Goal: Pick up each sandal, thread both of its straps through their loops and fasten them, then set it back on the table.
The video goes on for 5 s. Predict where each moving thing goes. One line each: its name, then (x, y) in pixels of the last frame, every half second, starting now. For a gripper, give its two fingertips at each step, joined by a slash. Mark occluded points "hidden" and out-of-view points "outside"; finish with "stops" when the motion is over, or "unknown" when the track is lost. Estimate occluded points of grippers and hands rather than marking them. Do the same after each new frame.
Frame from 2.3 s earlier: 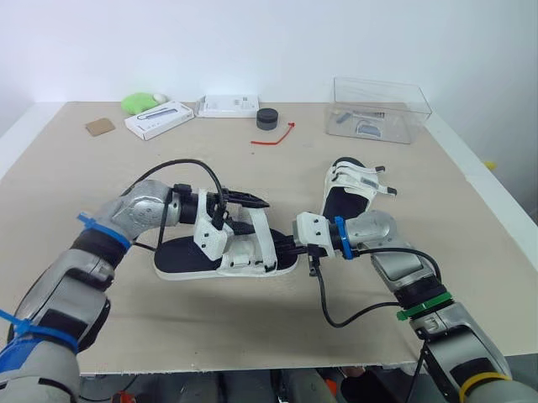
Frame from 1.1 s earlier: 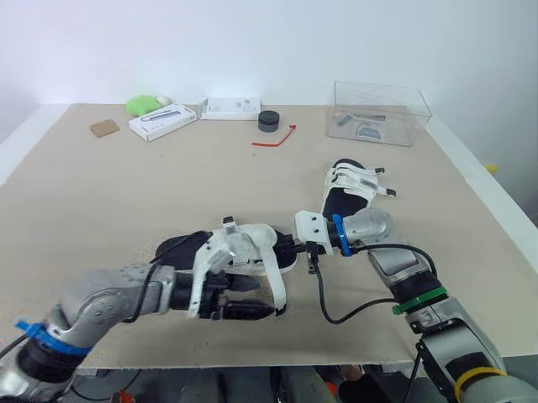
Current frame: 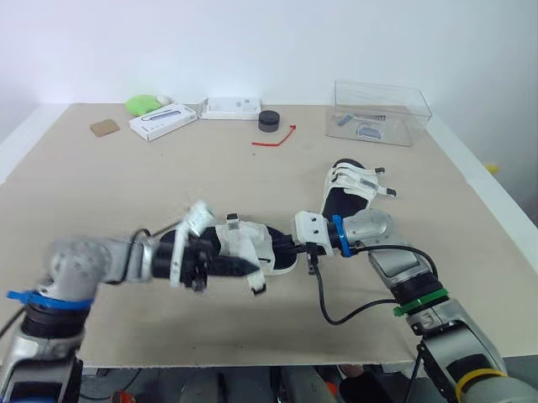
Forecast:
left gripper: (260, 269)/(255, 266) (253, 225)/(250, 222) (258, 237)/(255, 234) (261, 241)/(259, 239) (267, 239)/(265, 236) (271, 246)/(268, 242) (266, 243)/(263, 240) (264, 243)/(261, 240) (267, 247)/(265, 244) (263, 256)/(262, 252) (266, 247)/(263, 243)

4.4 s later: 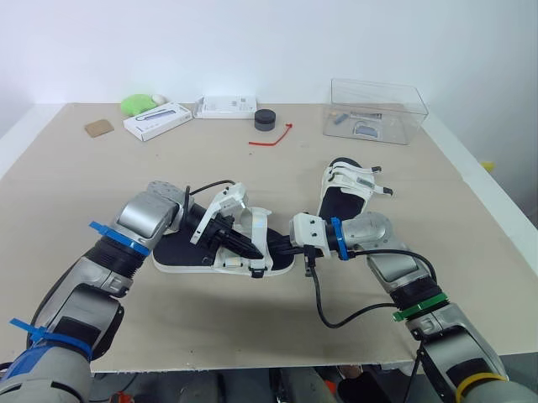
left gripper: (263, 257)/(261, 254) (265, 248)/(263, 244) (268, 244)/(266, 241) (264, 260)/(262, 256) (245, 267)/(250, 244) (238, 306)/(240, 278) (251, 301)/(241, 273) (263, 290)/(252, 264) (269, 290)/(258, 268) (253, 311)/(250, 306) (258, 304)/(252, 306)

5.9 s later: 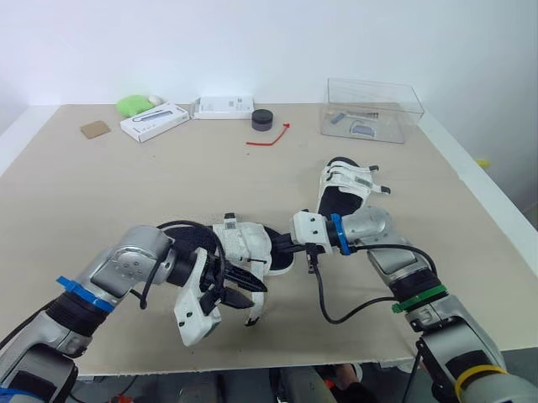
left gripper: (267, 290)/(255, 305) (271, 278)/(267, 278) (257, 276)/(251, 285) (258, 272)/(237, 302) (264, 254)/(251, 268) (270, 235)/(265, 234) (270, 217)/(267, 214) (269, 219)/(267, 217) (265, 199)/(260, 191) (268, 204)/(264, 197) (260, 191)/(257, 188)

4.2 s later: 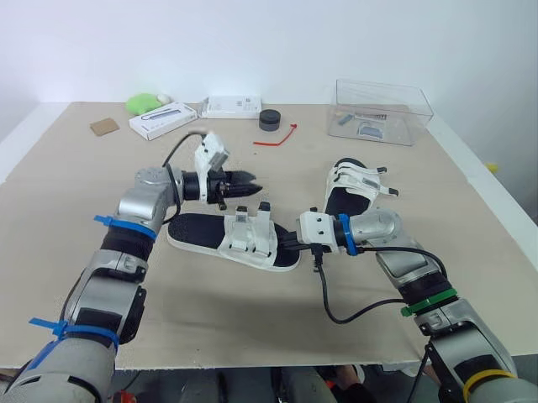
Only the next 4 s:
white and black sandal: (235, 240) (235, 240) (235, 240) (237, 240) (240, 241) (231, 230) (192, 180) (178, 180) (179, 182)
left gripper: (263, 188)/(256, 177) (272, 214)/(269, 211) (252, 175)/(249, 173) (246, 204)/(250, 189) (240, 232)/(252, 206) (230, 217)/(237, 203) (188, 166)/(180, 158) (174, 166)/(162, 162) (171, 190)/(145, 181)
right gripper: (276, 246)/(276, 238) (276, 246)/(276, 238) (277, 247)/(277, 237) (304, 244)/(308, 225) (331, 241)/(339, 213) (335, 238)/(346, 203) (320, 226)/(332, 189) (303, 215)/(317, 180) (304, 206)/(319, 177)

